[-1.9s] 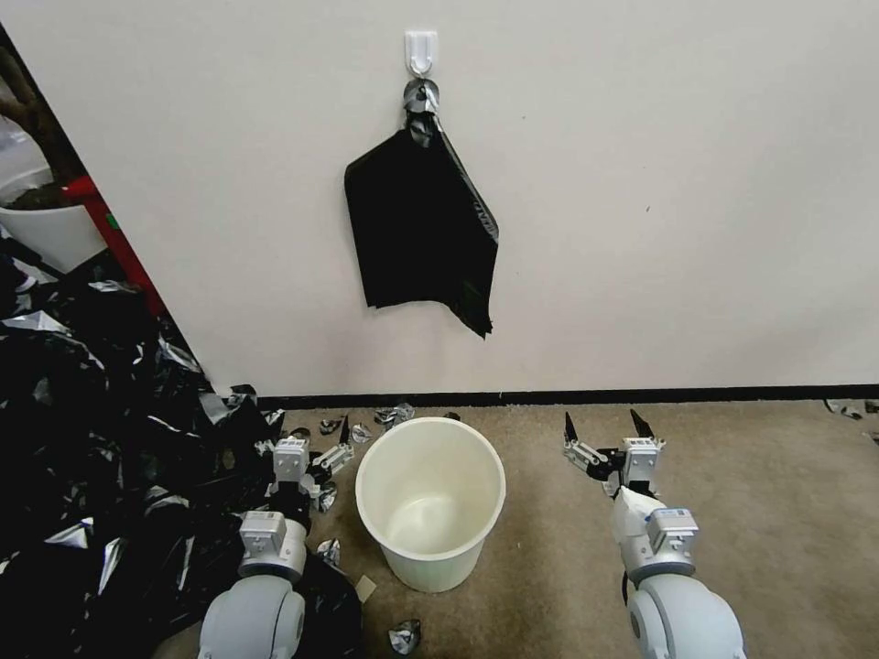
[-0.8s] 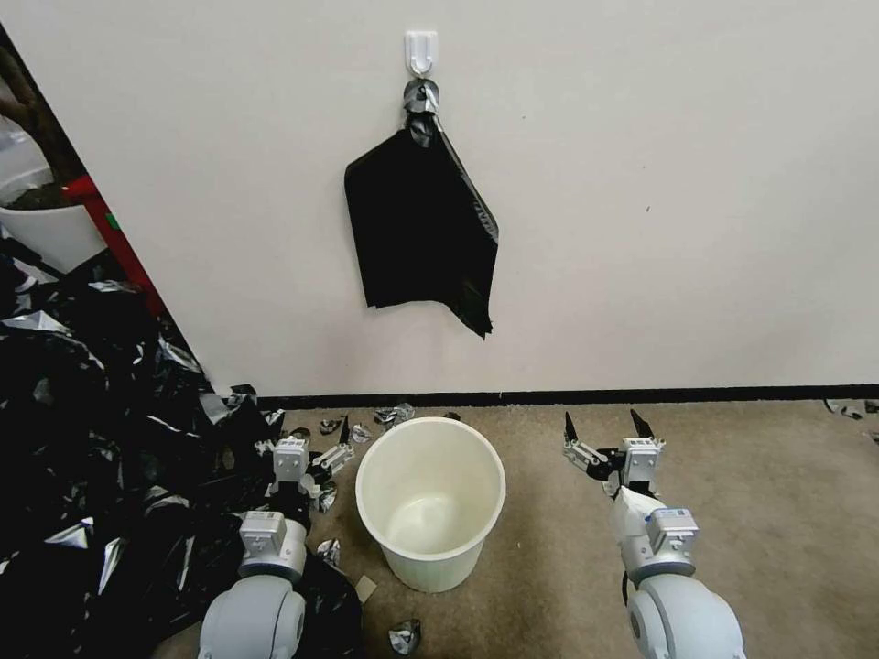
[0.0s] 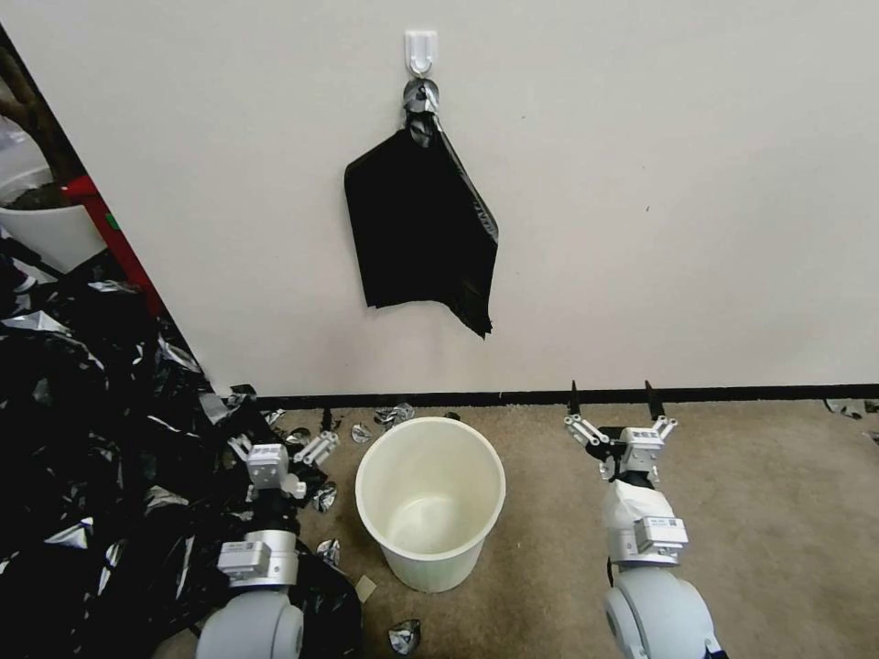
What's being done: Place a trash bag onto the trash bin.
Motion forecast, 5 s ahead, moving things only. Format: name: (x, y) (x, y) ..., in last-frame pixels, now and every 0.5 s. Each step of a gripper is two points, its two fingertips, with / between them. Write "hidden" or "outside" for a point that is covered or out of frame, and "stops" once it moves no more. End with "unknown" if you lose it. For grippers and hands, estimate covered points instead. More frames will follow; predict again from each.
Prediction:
black trash bag: (422, 222) (422, 222) (422, 222) (424, 222) (431, 221) (433, 221) (434, 221) (427, 221) (413, 217) (405, 209) (414, 218)
robot's left gripper: (265, 411)/(333, 406) (214, 403)/(288, 393) (176, 408)/(255, 396) (180, 404)/(258, 392) (180, 409)/(258, 396) (180, 411)/(258, 398) (181, 412)/(259, 399) (186, 416)/(263, 402) (186, 419)/(263, 405) (178, 422)/(256, 407) (183, 414)/(258, 398)
robot's right gripper: (651, 384)/(579, 382) (492, 274)/(441, 272) (425, 145)/(371, 132) (439, 153)/(391, 129) (444, 149)/(396, 126) (441, 134)/(396, 108) (440, 124)/(401, 96) (429, 109)/(408, 96) (412, 99)/(412, 98) (376, 156)/(376, 156) (354, 314)/(354, 314)

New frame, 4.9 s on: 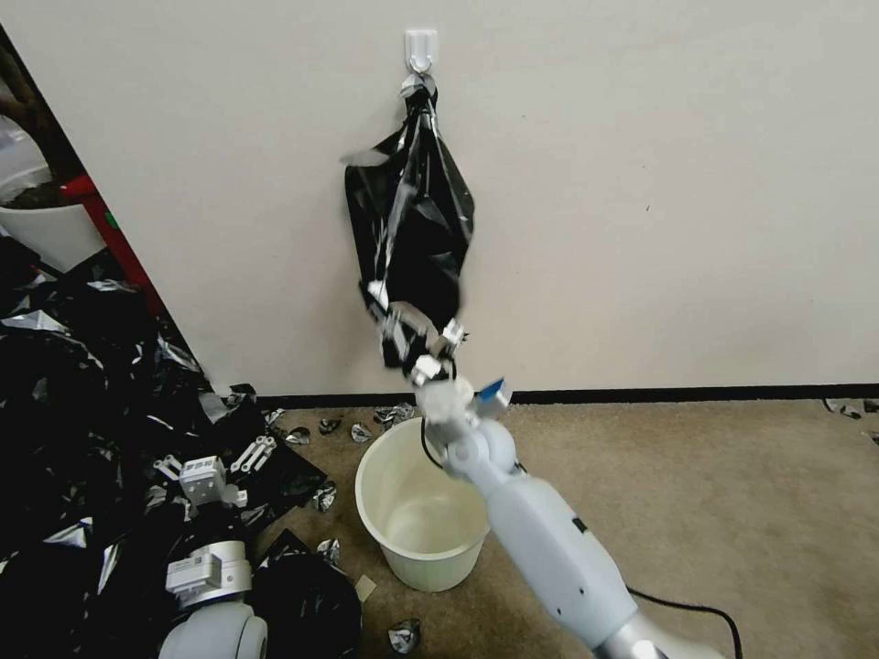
black trash bag: (411, 214) (427, 232) (427, 227) (428, 227) (430, 228) (431, 229) (433, 231) (434, 233) (432, 233) (425, 231) (423, 231)
robot's left gripper: (182, 420)/(258, 405) (218, 359)/(289, 356) (279, 249)/(341, 269) (334, 215)/(388, 256) (355, 222)/(396, 259) (370, 229)/(381, 237) (379, 225)/(380, 225) (387, 229)/(387, 230) (384, 226)/(384, 226) (378, 228)/(378, 228) (374, 228)/(375, 228)
robot's right gripper: (360, 290)/(360, 290) (367, 332)/(367, 332) (403, 275)/(403, 275) (397, 293)/(397, 293) (391, 290)/(391, 290) (401, 294)/(401, 295) (501, 252)/(462, 262) (493, 201)/(432, 252) (492, 206)/(444, 259) (458, 209)/(440, 234) (455, 229)/(454, 230)

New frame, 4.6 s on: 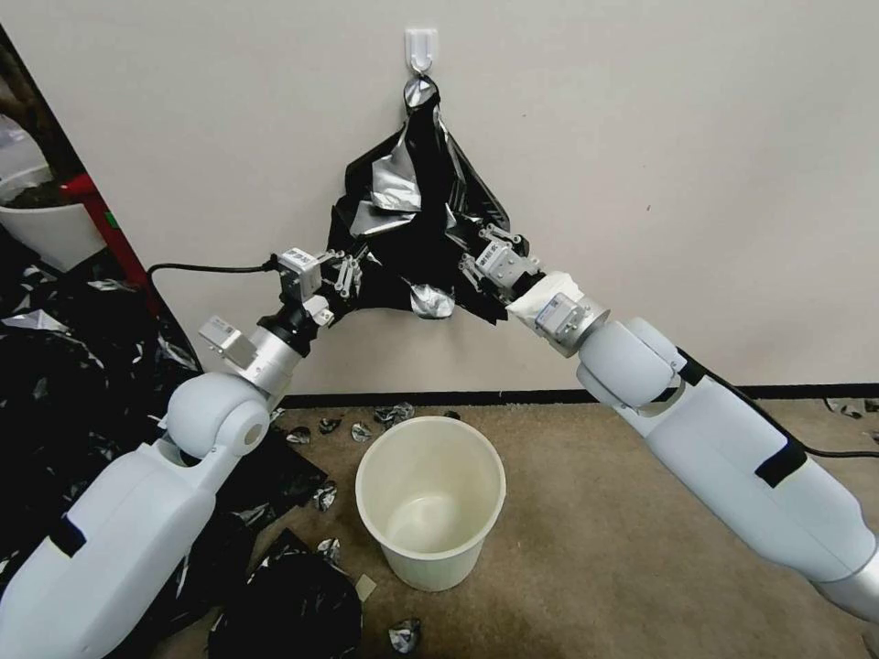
black trash bag: (423, 231) (423, 231) (422, 231) (422, 230) (421, 229) (417, 241) (411, 270) (422, 372) (431, 419) (431, 437) (431, 454)
robot's left gripper: (377, 228)/(377, 229) (374, 229)/(374, 229) (375, 231)/(375, 231) (374, 233)/(375, 233) (373, 233)/(374, 233) (357, 240)/(357, 240) (343, 293)/(343, 293) (370, 314)/(370, 315) (385, 361)/(385, 361) (399, 424)/(400, 424) (369, 451)/(370, 451)
robot's right gripper: (454, 217)/(443, 233) (455, 228)/(455, 228) (457, 206)/(436, 235) (473, 208)/(435, 265) (457, 212)/(438, 239) (450, 258)/(450, 258) (461, 314)/(461, 314) (484, 345)/(483, 345) (481, 364)/(481, 364) (487, 433)/(486, 433) (488, 474)/(488, 474)

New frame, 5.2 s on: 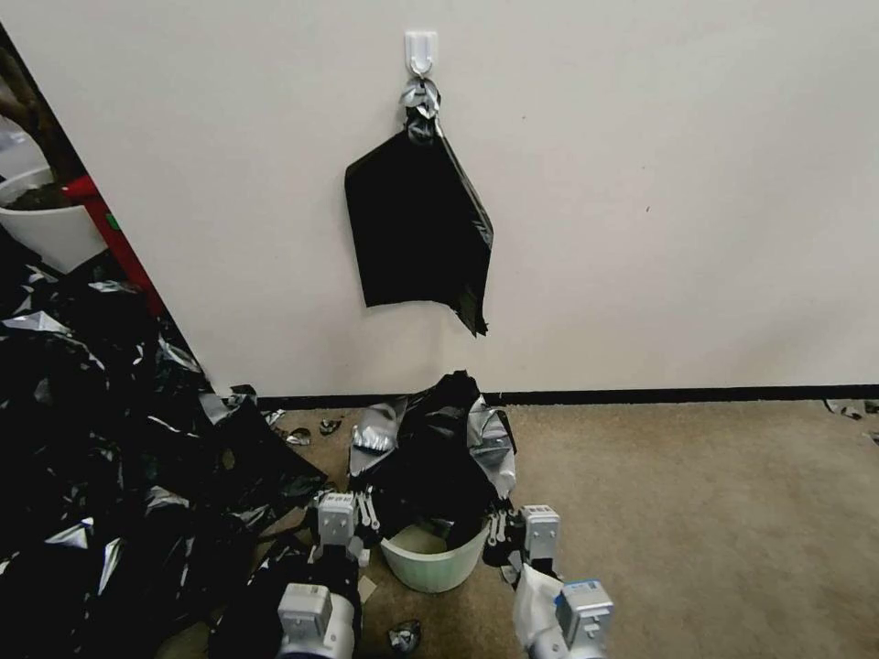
black trash bag: (431, 461) (429, 485) (426, 509) (425, 524) (427, 529) (425, 526) (422, 523) (421, 523) (420, 521) (418, 521) (405, 490)
robot's left gripper: (367, 464)/(367, 464) (348, 507)/(348, 507) (345, 529)/(346, 529) (348, 534)/(348, 534) (356, 532)/(356, 532) (330, 528)/(360, 531) (301, 520)/(371, 524) (265, 419)/(342, 412) (208, 395)/(288, 379) (217, 401)/(295, 385) (212, 405)/(291, 387)
robot's right gripper: (489, 487)/(489, 487) (508, 522)/(508, 522) (499, 551)/(499, 551) (491, 555)/(490, 555) (496, 547)/(495, 547) (521, 566)/(487, 578) (548, 513)/(478, 532) (500, 408)/(445, 422) (481, 419)/(439, 440) (471, 430)/(451, 440) (482, 434)/(478, 435)

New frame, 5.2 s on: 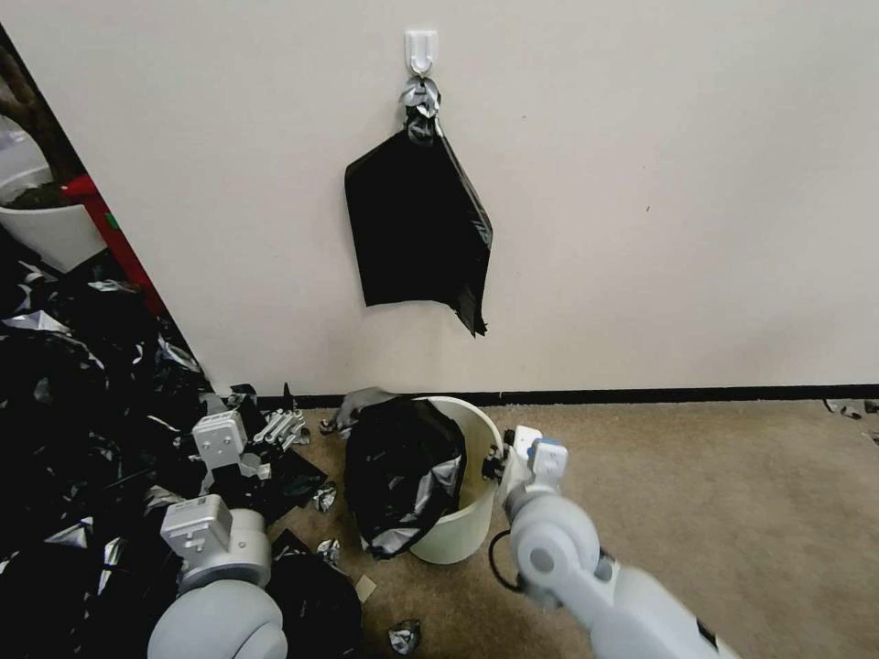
black trash bag: (397, 470) (423, 448) (424, 450) (425, 452) (425, 453) (422, 454) (418, 455) (417, 456) (421, 458) (423, 459) (434, 448)
white trash bin: (437, 478) (455, 478) (452, 478) (449, 478) (449, 478) (451, 478) (452, 478) (453, 478) (453, 478) (452, 478) (441, 472)
robot's left gripper: (208, 406)/(287, 388) (219, 412)/(295, 393) (213, 412)/(289, 394) (218, 414)/(293, 395) (212, 410)/(289, 392) (209, 409)/(285, 391) (272, 405)/(333, 390) (342, 424)/(398, 415) (378, 451)/(423, 446) (384, 469)/(407, 469) (379, 450)/(382, 450)
robot's right gripper: (500, 450)/(495, 448) (519, 477)/(516, 474) (541, 454)/(507, 436) (524, 422)/(478, 394) (490, 454)/(452, 448) (471, 453)/(463, 452) (457, 448)/(456, 448) (441, 448)/(440, 448) (443, 448)/(443, 448) (452, 439)/(452, 439) (496, 407)/(496, 407)

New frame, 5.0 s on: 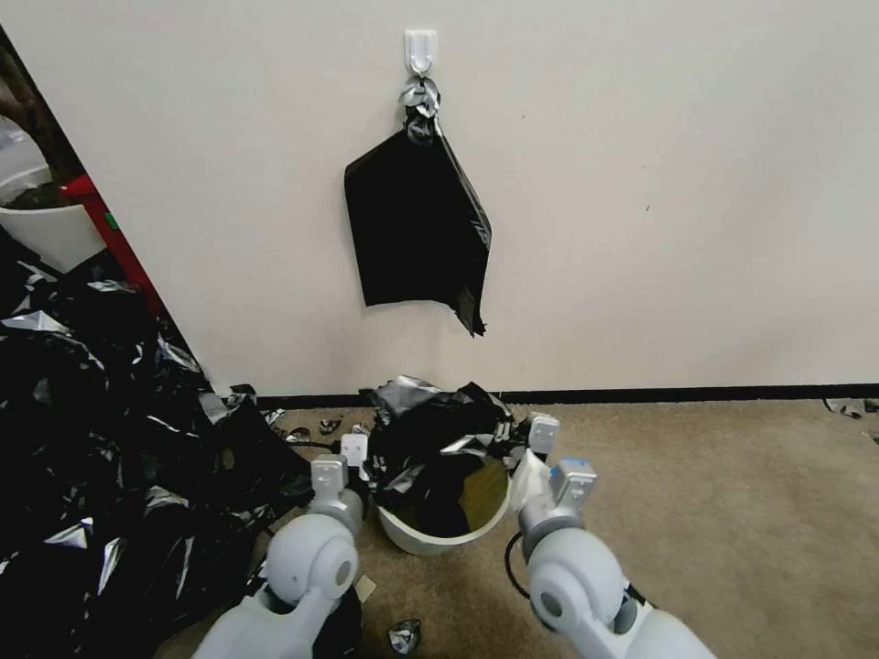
black trash bag: (434, 448) (433, 439) (431, 430) (437, 442) (442, 454) (443, 462) (457, 467) (472, 454) (466, 447) (469, 440) (473, 433)
white trash bin: (441, 472) (429, 457) (418, 442) (426, 448) (435, 454) (438, 464) (445, 480) (453, 482) (444, 474) (450, 461) (452, 462)
robot's left gripper: (379, 450)/(382, 450) (364, 409)/(367, 409) (362, 405)/(365, 406) (365, 402)/(368, 402) (380, 409)/(383, 410) (383, 416)/(386, 417) (393, 415)/(396, 417) (414, 412)/(417, 414) (404, 389)/(407, 390) (401, 393)/(404, 394) (402, 396)/(405, 397)
robot's right gripper: (496, 407)/(496, 407) (527, 437)/(527, 437) (528, 426)/(523, 426) (547, 441)/(507, 454) (522, 415)/(472, 457) (480, 408)/(453, 434) (478, 393)/(477, 394) (520, 382)/(520, 382) (499, 403)/(493, 407) (537, 393)/(508, 394) (573, 411)/(525, 399)

